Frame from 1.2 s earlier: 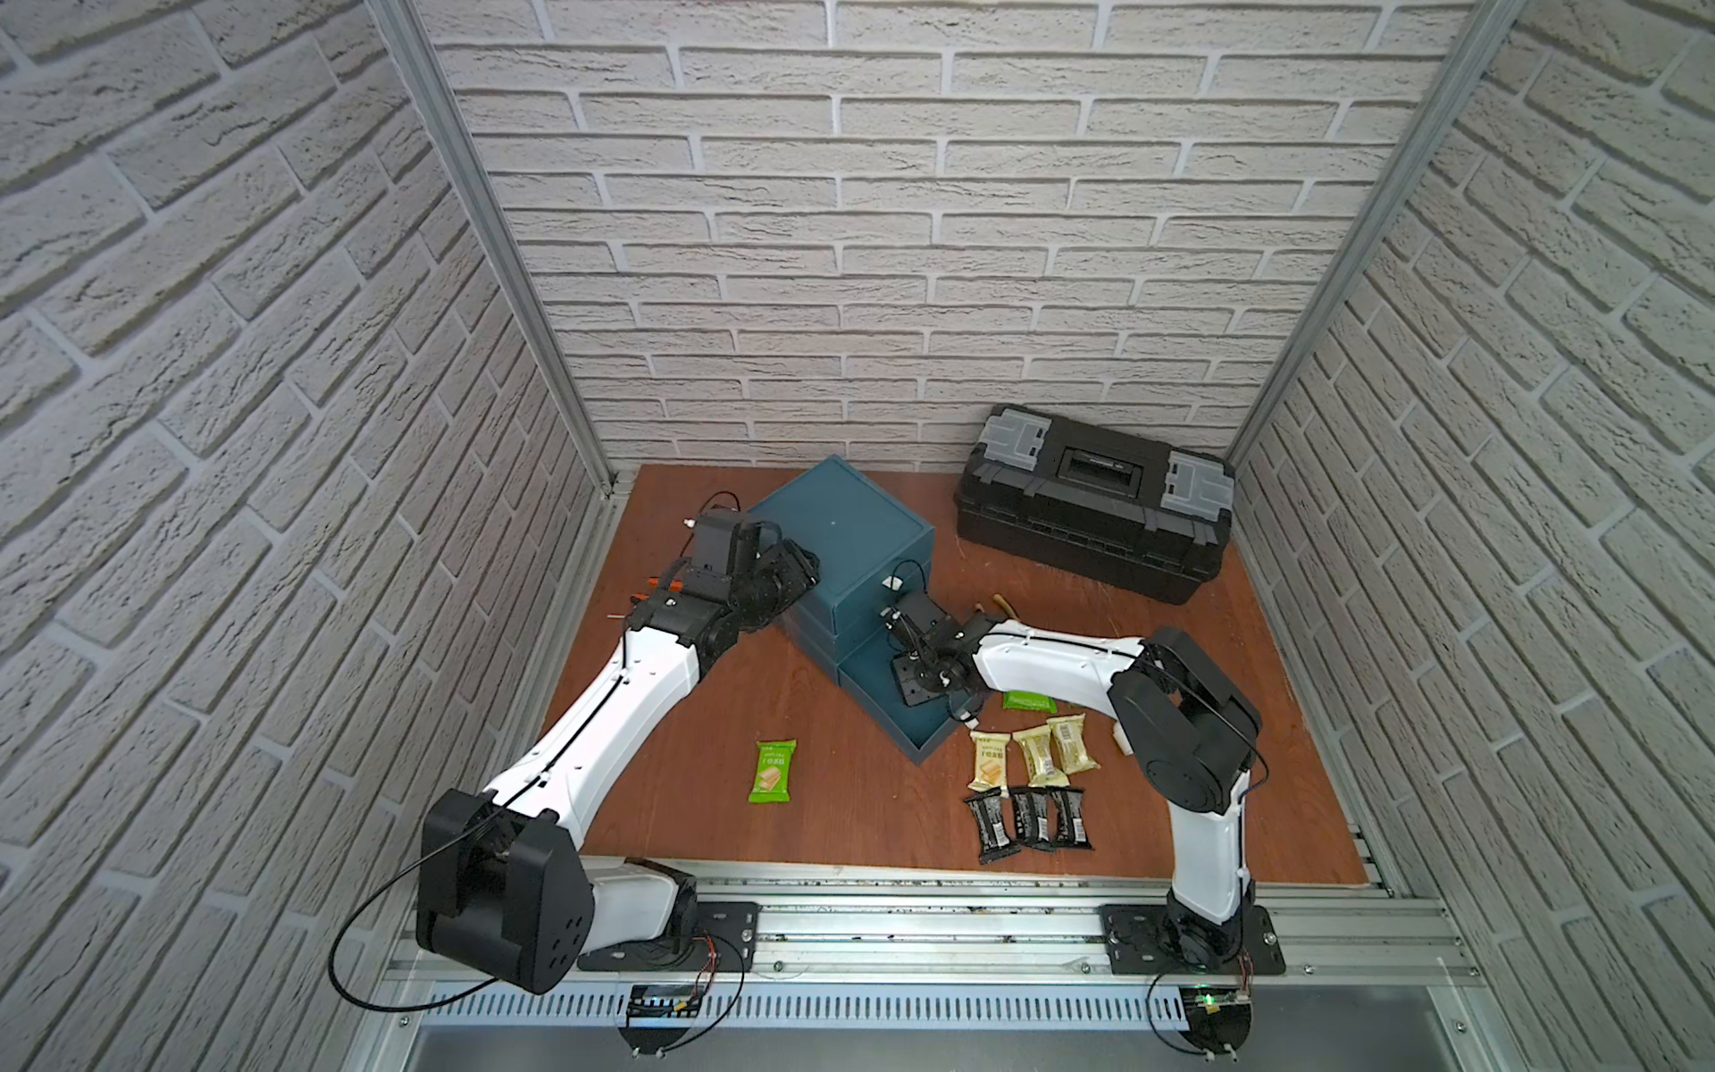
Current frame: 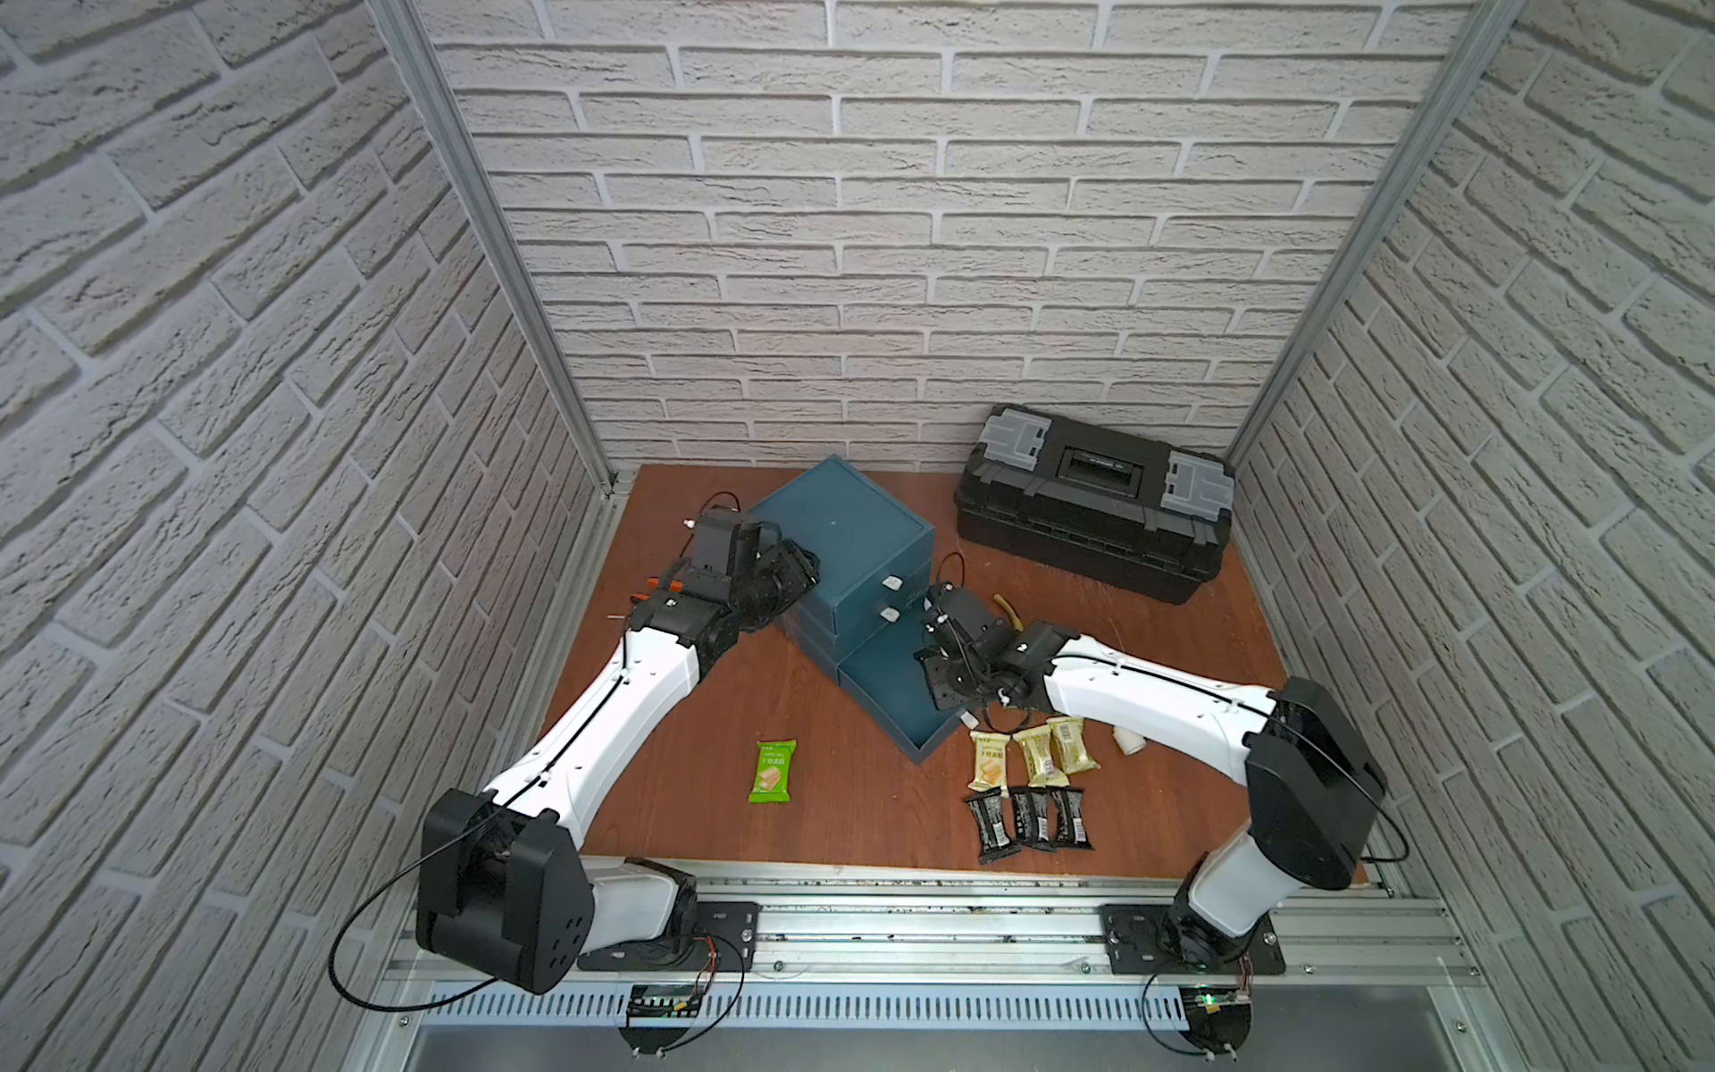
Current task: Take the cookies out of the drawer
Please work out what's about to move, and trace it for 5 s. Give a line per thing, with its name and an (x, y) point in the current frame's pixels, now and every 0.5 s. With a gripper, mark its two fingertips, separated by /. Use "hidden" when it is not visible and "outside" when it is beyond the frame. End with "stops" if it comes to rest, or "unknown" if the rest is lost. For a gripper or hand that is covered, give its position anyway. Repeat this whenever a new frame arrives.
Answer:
teal drawer with white tab: (919, 673) (919, 673) (919, 673) (919, 673) (919, 673) (918, 672) (912, 668) (887, 643) (855, 614) (839, 598) (839, 598)
robot's right gripper: (931, 678)/(955, 671) (1024, 738)/(1051, 732) (1081, 787)/(1110, 788) (1090, 799)/(1118, 801) (1090, 796)/(1129, 798) (994, 753)/(1026, 740) (954, 725)/(980, 712) (927, 694)/(951, 684) (892, 657)/(915, 649) (881, 639)/(906, 632) (881, 632)/(908, 627)

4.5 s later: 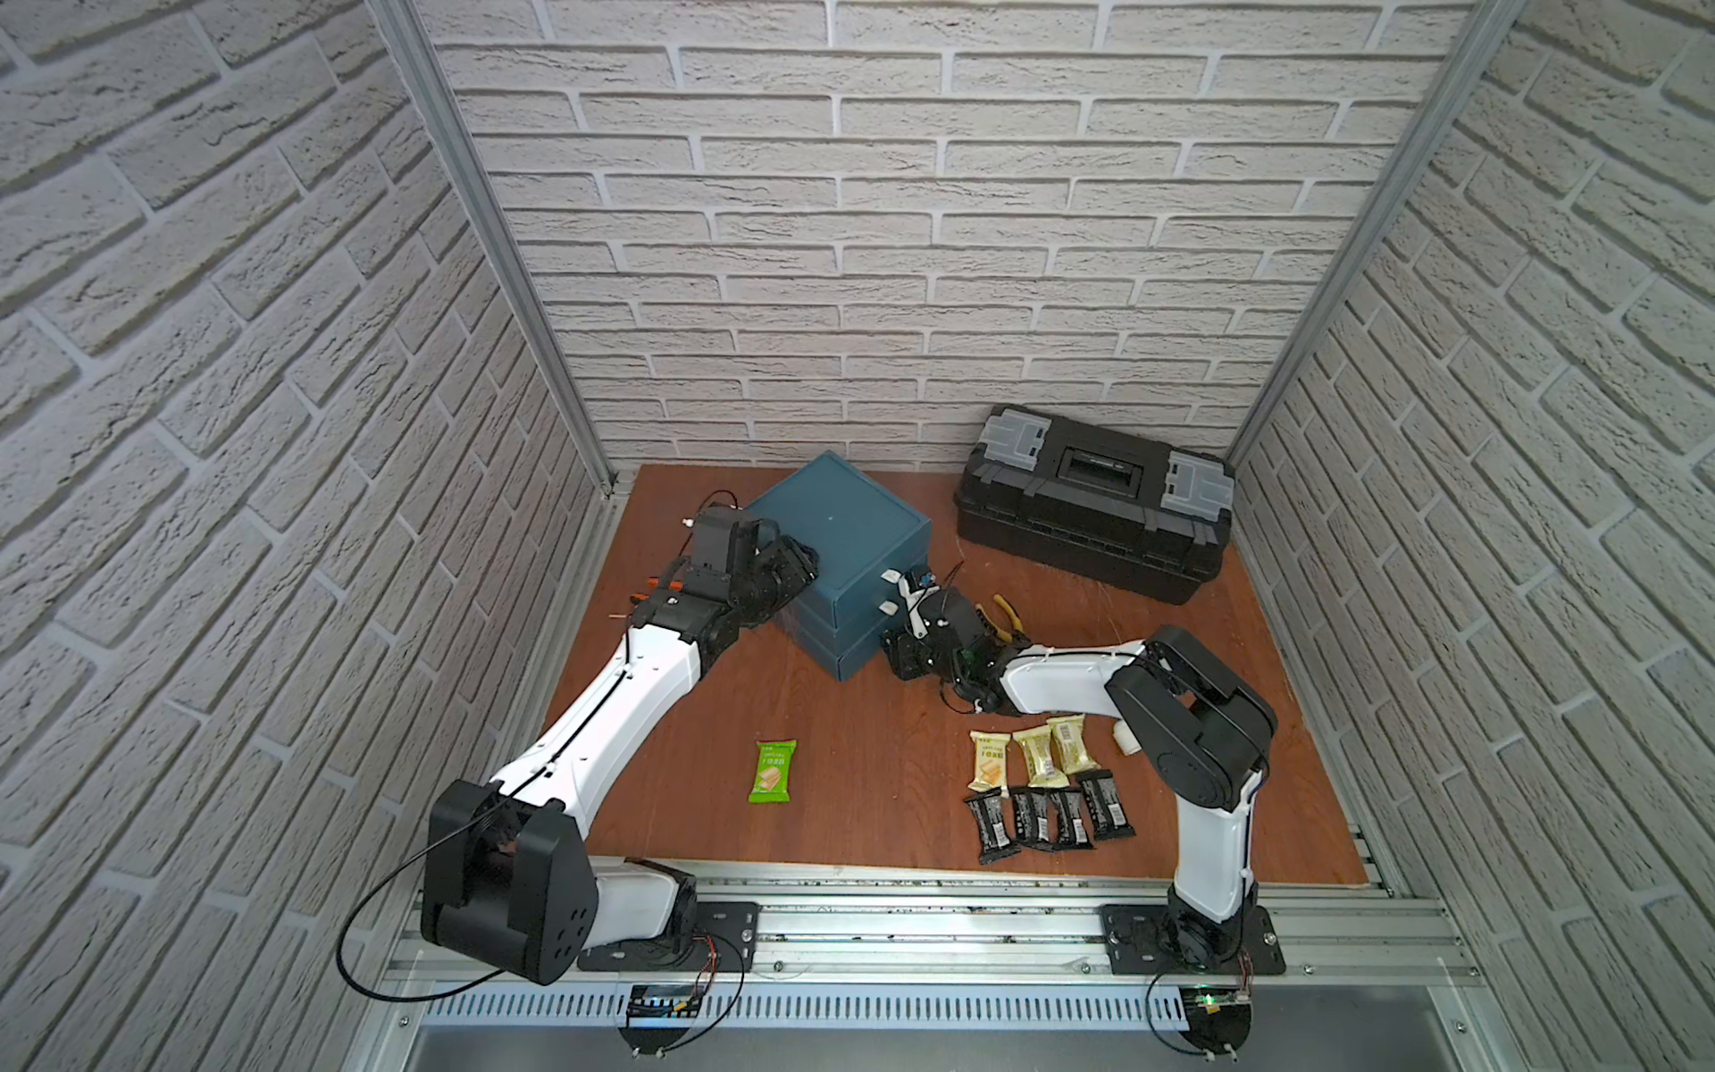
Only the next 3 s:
robot's left gripper: (788, 584)/(816, 559) (787, 584)/(816, 559) (768, 589)/(812, 554) (676, 582)/(739, 548) (640, 647)/(707, 635) (650, 637)/(713, 635) (650, 627)/(714, 625)
robot's right gripper: (881, 639)/(906, 632) (881, 632)/(908, 627) (922, 633)/(950, 626) (1076, 603)/(1117, 605) (1132, 652)/(1180, 657) (1112, 621)/(1158, 623) (1090, 633)/(1136, 631)

